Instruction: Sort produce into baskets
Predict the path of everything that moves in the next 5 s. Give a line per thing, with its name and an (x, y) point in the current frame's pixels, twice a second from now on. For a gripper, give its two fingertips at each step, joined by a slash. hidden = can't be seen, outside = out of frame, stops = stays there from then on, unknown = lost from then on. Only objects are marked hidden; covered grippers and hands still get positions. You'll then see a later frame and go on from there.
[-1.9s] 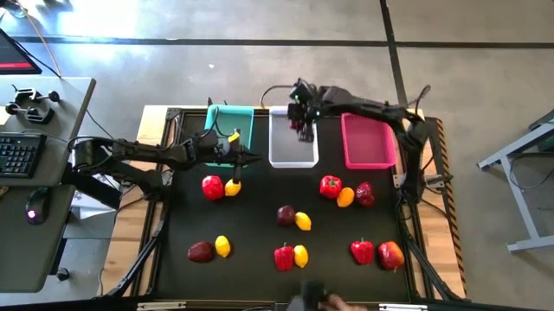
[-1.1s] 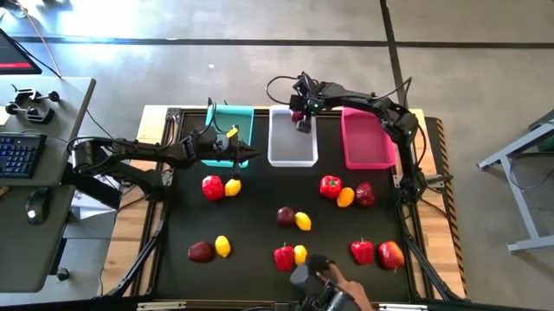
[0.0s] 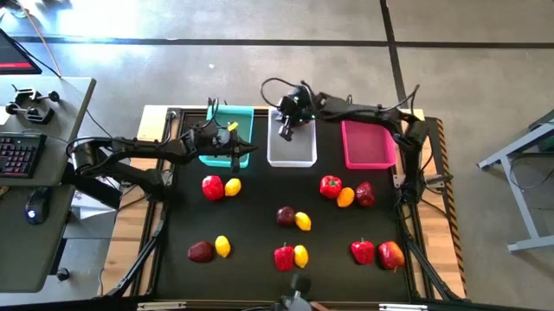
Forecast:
teal basket: (227, 136) (227, 136) (227, 136) (226, 135) (231, 132) (236, 129) (237, 131) (238, 138) (234, 138) stops
robot's left gripper: (257, 148)/(257, 148) (249, 142)/(249, 142) (243, 125)/(243, 125) (237, 110)/(237, 110) (233, 104)/(233, 104) (242, 114)/(242, 114) (244, 158)/(244, 158) (228, 150)/(228, 150) (215, 137)/(215, 137) (220, 131)/(220, 131) (231, 148)/(231, 148)
robot's right gripper: (278, 119)/(278, 119) (296, 129)/(296, 129) (299, 124)/(299, 124) (301, 122)/(301, 122) (301, 121)/(301, 121) (302, 123)/(302, 123) (299, 129)/(299, 129) stops

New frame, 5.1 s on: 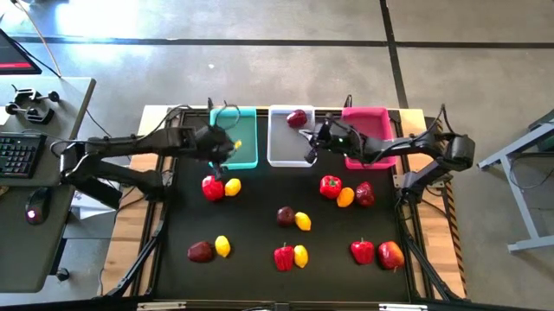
yellow lemon: (233, 187) hidden hidden (230, 187) (231, 186) (253, 176) (277, 156) (288, 141) (291, 137) stops
robot's left gripper: (229, 157)/(229, 157) (231, 179)/(233, 183) (228, 180)/(235, 191) (227, 180)/(234, 191) (231, 182)/(234, 190) (247, 176)/(249, 183) (278, 153)/(279, 160) (289, 139)/(289, 147) (290, 136)/(290, 144) (290, 134)/(290, 143) (290, 131)/(291, 142)
robot's right gripper: (300, 133)/(300, 133) (300, 143)/(300, 143) (300, 144)/(300, 144) (300, 144)/(300, 144) (300, 144)/(300, 144) (298, 149)/(298, 149) (293, 157)/(296, 148) (286, 147)/(290, 133) (283, 138)/(285, 131) stops

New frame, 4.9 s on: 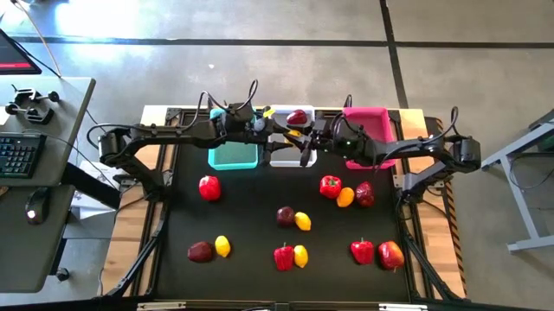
yellow lemon: (294, 134) (294, 134) (293, 133) (294, 128) (296, 125) (297, 123) (298, 124) (298, 125) (307, 123) (339, 120) (353, 121)
robot's left gripper: (291, 131)/(291, 141) (291, 133)/(291, 140) (290, 133)/(291, 139) (290, 126)/(290, 131) (294, 121)/(293, 126) (296, 123)/(295, 129) (296, 122)/(295, 127) (297, 123)/(295, 130) (292, 108)/(291, 119) (291, 111)/(291, 122) (292, 121)/(292, 126)
robot's right gripper: (286, 135)/(288, 129) (286, 134)/(289, 128) (286, 131)/(293, 120) (297, 136)/(304, 123) (295, 136)/(304, 124) (295, 133)/(302, 123) (294, 135)/(300, 124) (295, 134)/(299, 127) (301, 132)/(305, 126) (342, 126)/(349, 124) (352, 131)/(359, 130)

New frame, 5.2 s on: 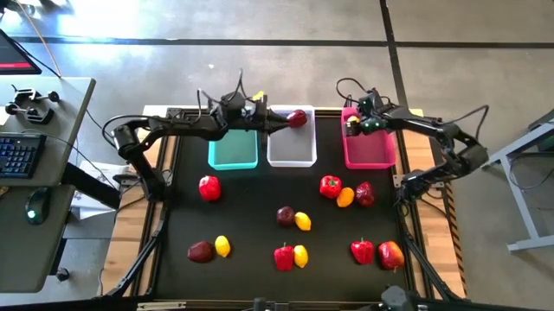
red bell pepper: (331, 187) (331, 187) (331, 187) (331, 187) (331, 187) (331, 187) (330, 185) (322, 175) (308, 160) (293, 145) (286, 135)
robot's left gripper: (290, 122)/(290, 124) (285, 128)/(285, 128) (285, 128)/(285, 128) (285, 128)/(285, 128) (286, 129)/(286, 129) (286, 129)/(286, 130) (286, 130)/(286, 130) (281, 131)/(281, 131) (273, 145)/(273, 145) (275, 134)/(273, 143) (274, 125)/(278, 141)
robot's right gripper: (350, 131)/(357, 130) (349, 128)/(357, 127) (348, 125)/(359, 123) (347, 120)/(349, 119) (331, 166)/(332, 164) (330, 183)/(336, 175) (331, 183)/(333, 180) (322, 173)/(322, 173) (297, 152)/(297, 152) (296, 142)/(296, 142) (294, 134)/(294, 134)

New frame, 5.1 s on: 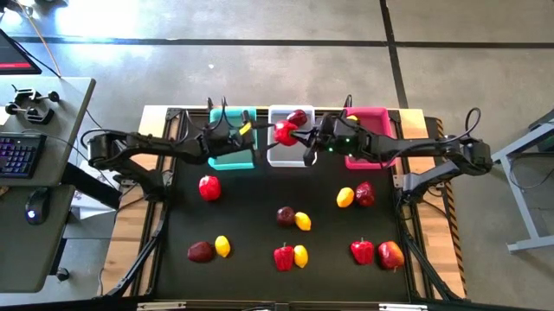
red bell pepper: (286, 133) (286, 134) (283, 139) (266, 141) (248, 144) (242, 148) (241, 145) (240, 133) (242, 124) stops
robot's left gripper: (276, 126)/(280, 143) (276, 125)/(280, 141) (272, 133)/(274, 139) (250, 130)/(250, 131) (226, 119)/(226, 119) (223, 120)/(223, 120) (223, 121)/(223, 121) (224, 122)/(224, 122) (226, 125)/(226, 125) (239, 148)/(239, 148) (242, 162)/(242, 162)
robot's right gripper: (293, 134)/(293, 134) (290, 142)/(290, 142) (292, 140)/(292, 140) (276, 140)/(276, 139) (251, 141)/(251, 141) (244, 148)/(244, 148) (243, 147)/(245, 143) (246, 142)/(246, 141) (258, 146)/(258, 146) (289, 161)/(289, 161) (296, 182)/(296, 182)

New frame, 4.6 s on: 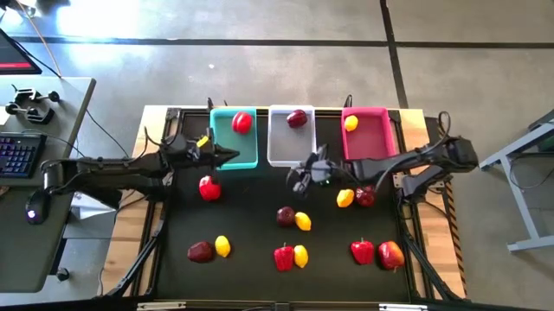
robot's left gripper: (240, 154)/(240, 154) (242, 162)/(242, 162) (246, 162)/(246, 162) (251, 168)/(251, 168) (252, 170)/(252, 170) (251, 165)/(251, 165) (251, 165)/(251, 165) (253, 163)/(253, 163) (261, 173)/(261, 173) (272, 177)/(272, 177) (272, 177)/(272, 177)
robot's right gripper: (293, 168)/(293, 168) (293, 183)/(293, 183) (287, 179)/(287, 179) (294, 182)/(296, 175) (295, 176)/(298, 168) (300, 172)/(302, 168) (303, 170)/(304, 169) (295, 180)/(295, 179) (295, 203)/(295, 201) (291, 213)/(290, 204) (287, 219)/(286, 211)

